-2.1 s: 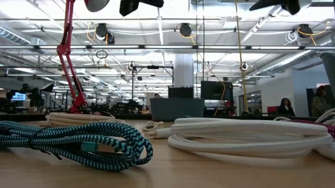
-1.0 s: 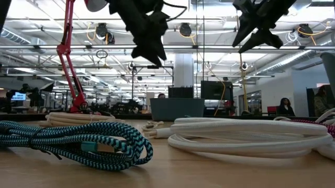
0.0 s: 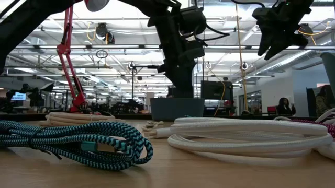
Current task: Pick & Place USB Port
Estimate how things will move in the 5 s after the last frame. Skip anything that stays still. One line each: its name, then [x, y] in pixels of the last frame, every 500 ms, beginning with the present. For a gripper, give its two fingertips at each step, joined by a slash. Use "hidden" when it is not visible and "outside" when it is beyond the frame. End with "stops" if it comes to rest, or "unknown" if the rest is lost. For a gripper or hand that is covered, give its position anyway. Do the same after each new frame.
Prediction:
teal and black braided cable: [72, 144] [72, 144] [72, 144] [72, 144] [72, 144] [72, 144] [72, 144] [76, 139] [132, 58] [222, 1] hidden
robot's left gripper: [184, 91]/[190, 90] [183, 91]/[189, 90] [179, 87]/[181, 84] [163, 80]/[160, 76] [115, 91]/[97, 89] [97, 98]/[70, 94] [68, 115]/[30, 116] [49, 151]/[26, 157] [125, 71]/[125, 70] outside outside
robot's right gripper: [258, 51]/[264, 54] [258, 51]/[264, 54] [261, 52]/[266, 55] [261, 53]/[266, 55] [261, 53]/[266, 55] [260, 53]/[265, 55] [260, 53]/[265, 55] [260, 53]/[265, 55] [253, 48]/[258, 51] outside/[214, 2] outside

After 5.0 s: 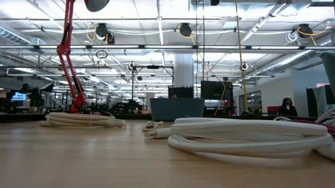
teal and black braided cable: hidden hidden hidden hidden hidden hidden hidden [178, 69] [178, 83] [177, 90] [176, 94]
robot's left gripper: outside outside outside outside outside outside outside [151, 11]/[158, 3] [146, 16]/[152, 9] [142, 18]/[148, 10] [141, 17]/[148, 10]
robot's right gripper: outside outside outside outside outside [194, 17]/[194, 17] [191, 54]/[191, 54] [177, 62]/[177, 62] [177, 78]/[177, 78] [179, 88]/[179, 88] [178, 93]/[178, 93]

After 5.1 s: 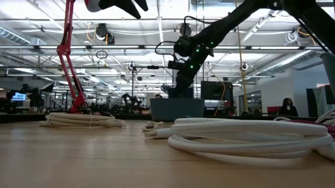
robot's left gripper: [141, 17]/[147, 10] [139, 19]/[146, 12] [137, 20]/[144, 13] [137, 21]/[144, 14] [138, 22]/[144, 15] [137, 18]/[140, 10] [129, 10]/outside [101, 0]/outside [70, 27]/[64, 15] [62, 27]/[56, 15] [62, 27]/[56, 15]
robot's right gripper: [177, 93]/[177, 93] [179, 104]/[179, 104] [177, 102]/[177, 101] [177, 99]/[178, 97] [173, 57]/[176, 56] outside/[191, 3] outside [201, 54]/[203, 59] [191, 89]/[191, 89] [191, 106]/[190, 104] [198, 113]/[198, 111]

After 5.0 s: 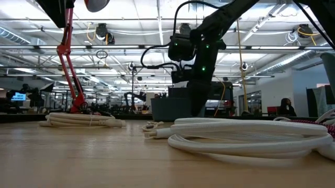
thin teal cable: [197, 120] [197, 120] [197, 120] [197, 120] [183, 104] [165, 85] [148, 66] [162, 60] [176, 77] [182, 92] [182, 97]
robot's left gripper: [62, 27]/[56, 15] [69, 28]/[63, 17] [77, 28]/[73, 19] [71, 25]/[66, 14] [71, 27]/[66, 18] [73, 27]/[69, 18] [73, 27]/[69, 18] [88, 23]/[89, 14] [99, 18]/[103, 11] stops
robot's right gripper: [198, 113]/[198, 111] [195, 91]/[203, 93] [211, 99]/[225, 101] [201, 114]/[216, 118] [204, 119]/[212, 121] [190, 112]/[191, 113] [153, 64]/[154, 65] [172, 60]/[173, 61] [185, 78]/[186, 79] [191, 92]/[191, 92] [194, 100]/[194, 99]

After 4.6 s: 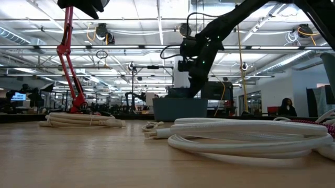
robot's left gripper: [99, 19]/[103, 12] [98, 19]/[103, 12] [99, 19]/[103, 12] [102, 19]/[106, 13] [98, 15]/[100, 7] [84, 25]/[80, 17] [61, 74]/[50, 72] [67, 110]/[50, 111] [80, 118]/[67, 121] [68, 115]/[55, 118] [80, 106]/[70, 108]
robot's right gripper: [192, 96]/[192, 96] [194, 100]/[194, 99] [193, 99]/[194, 98] [168, 45]/[171, 47] outside outside outside outside outside outside outside

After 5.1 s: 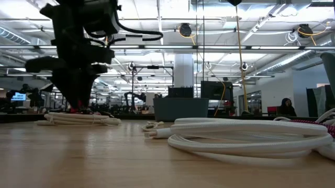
beige coiled cable: [78, 119] [76, 115] [73, 115] [70, 119] [70, 119] [73, 111] [89, 73] [106, 34] hidden hidden hidden
robot's left gripper: [84, 108]/[74, 110] [76, 121]/[66, 123] [67, 120]/[56, 121] [68, 114]/[57, 115] [72, 117]/[61, 117] [57, 131]/[46, 133] [65, 120]/[63, 121] [99, 44]/[97, 42] outside outside outside

